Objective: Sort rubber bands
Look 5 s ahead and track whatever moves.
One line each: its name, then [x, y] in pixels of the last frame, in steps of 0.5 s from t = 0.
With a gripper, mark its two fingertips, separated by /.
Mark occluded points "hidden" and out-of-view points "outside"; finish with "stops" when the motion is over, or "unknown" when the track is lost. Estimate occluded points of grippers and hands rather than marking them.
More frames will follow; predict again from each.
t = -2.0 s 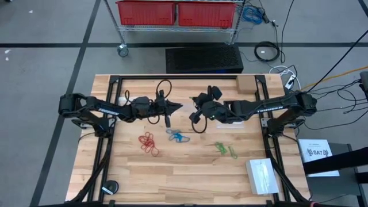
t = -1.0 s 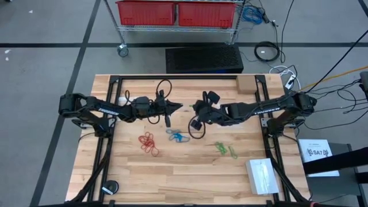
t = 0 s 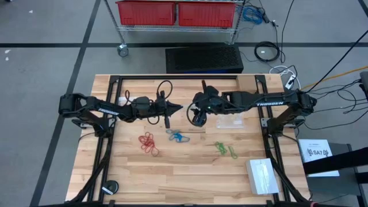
green rubber band: [233, 152] [233, 152] [233, 152] [233, 152] [233, 152] [233, 152] hidden hidden hidden hidden [189, 97]
robot's right gripper: [191, 109]/[194, 102] [204, 111]/[207, 104] [207, 113]/[211, 107] [205, 107]/[205, 106] [205, 109]/[206, 106] [222, 140]/[226, 134] [231, 153]/[237, 149] [231, 155]/[235, 152] [225, 148]/[225, 148] [202, 102]/[202, 102] [191, 100]/[191, 100]

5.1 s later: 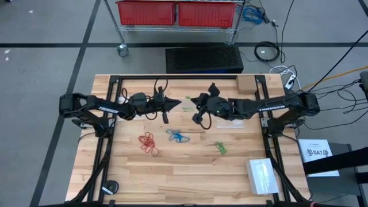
green rubber band: [189, 98] [189, 98] [193, 99] [193, 105] [193, 102] [191, 108] stops
robot's right gripper: [192, 99]/[192, 99] [192, 100]/[192, 100] [195, 101]/[195, 101] [193, 106]/[194, 104] [189, 103]/[192, 98] [207, 106]/[210, 101] [219, 143]/[222, 140] [221, 147]/[225, 144] [221, 145]/[222, 145] [221, 138]/[221, 138] [215, 119]/[215, 119]

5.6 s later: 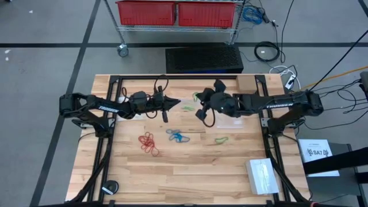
green rubber band: [195, 97] [194, 99] [192, 103] [192, 106] [190, 107] stops
green rubber band: [221, 140] [221, 140] [221, 140] [221, 140] [221, 140] hidden hidden hidden hidden [185, 101] [187, 102]
robot's right gripper: [196, 95]/[196, 95] [192, 98]/[192, 98] [192, 103]/[192, 103] [191, 107]/[193, 102] [204, 119]/[206, 112] [220, 144]/[221, 137] [221, 144]/[222, 137] [220, 144]/[220, 139] [203, 138]/[203, 138] [187, 103]/[187, 103] [191, 102]/[191, 102]

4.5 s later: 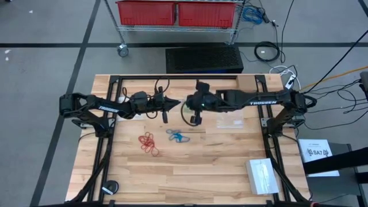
green rubber band: [185, 101] [187, 102] [189, 103] [190, 104] hidden hidden hidden hidden [194, 106] [195, 106] [197, 105]
robot's right gripper: [187, 103]/[187, 103] [191, 102]/[191, 102] [191, 104]/[191, 104] [190, 98]/[190, 98] [188, 98]/[188, 98] [191, 102]/[191, 102] [192, 102]/[192, 101] [190, 104]/[192, 97] [201, 108]/[203, 102] [207, 110]/[210, 104] [203, 109]/[205, 105]

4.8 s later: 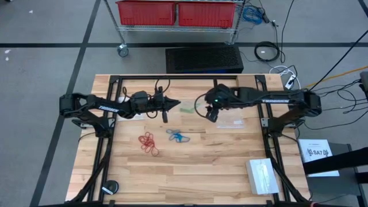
clear plastic zip bag: [193, 107] [196, 103] [199, 100] [200, 99] [190, 104] [182, 107] [180, 111] [180, 112] [181, 114] [180, 115] [182, 117]
green rubber band: [186, 110] [191, 105] [195, 100] [197, 98] [191, 104] [186, 103] [187, 105] [186, 108] [185, 111] [186, 117] [188, 123]
green rubber band: [189, 110] [193, 106] [196, 101] [198, 99] [192, 105] [188, 104] [188, 106] [187, 109] [186, 112] [187, 118] [189, 123]
green rubber band: [190, 110] [194, 106] [197, 102] [199, 99] [192, 104] [188, 102] [188, 104] [187, 107] [186, 110] [187, 116] [189, 121]
green rubber band: [196, 106] [199, 104] [201, 102] [202, 101] [193, 103] [188, 102] [189, 104] [187, 107] [186, 109] [187, 115] [189, 120]
robot's left gripper: [180, 102]/[180, 102] [180, 103]/[180, 103] [181, 103]/[181, 104] [174, 96]/[177, 100] [168, 96]/[171, 101] [166, 97]/[169, 102] [163, 104]/[165, 106] [164, 117]/[165, 117] [167, 112]/[167, 112] [169, 106]/[169, 107] [172, 106]/[172, 106]
robot's right gripper: [206, 107]/[209, 101] [203, 106]/[203, 105] [204, 106]/[204, 106] [212, 100]/[212, 100] [195, 104]/[196, 102] [193, 105]/[195, 97] [202, 104]/[202, 104] [200, 106]/[200, 106] [194, 117]/[194, 117] [195, 130]/[195, 130] [195, 116]/[195, 115]

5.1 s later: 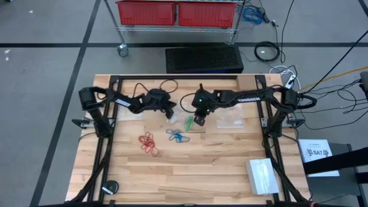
clear plastic zip bag: [183, 118] [193, 122] [193, 123] [192, 126] [190, 131] [190, 130] [189, 129] [188, 122] [186, 105] stops
green rubber band: [189, 124] [194, 132] [194, 132] [192, 135] [190, 139] [189, 138] [188, 137] [187, 129] [185, 111] stops
green rubber band: [189, 124] [194, 132] [194, 132] [193, 135] [191, 139] [190, 138] [189, 137] [188, 129] [187, 111] stops
green rubber band: [189, 122] [195, 131] [195, 131] [194, 134] [192, 138] [191, 137] [190, 136] [189, 128] [187, 110] stops
green rubber band: [190, 121] [196, 129] [196, 129] [195, 132] [193, 137] [192, 136] [192, 135] [191, 128] [189, 110] stops
blue rubber band: [173, 132] [173, 132] [173, 132] [173, 132] [172, 133] [172, 133] [171, 132] [171, 130] [169, 125] stops
blue rubber band: [183, 139] [183, 141] [183, 142] [182, 144] [180, 147] stops
robot's left gripper: [176, 105]/[176, 105] [190, 108]/[190, 109] [187, 105]/[187, 105] [170, 96]/[170, 96] [168, 96]/[168, 96] [169, 97]/[169, 98] [169, 98]/[169, 98] [169, 96]/[169, 96] [172, 95]/[172, 99] [175, 96]/[175, 101] [175, 96]/[175, 101]
robot's right gripper: [195, 114]/[195, 113] [197, 107]/[200, 103] [194, 111]/[199, 106] [191, 113]/[193, 111] [194, 113]/[194, 112] [194, 118]/[195, 111] [191, 120]/[191, 117] [191, 107]/[191, 107] [195, 98]/[195, 98] stops

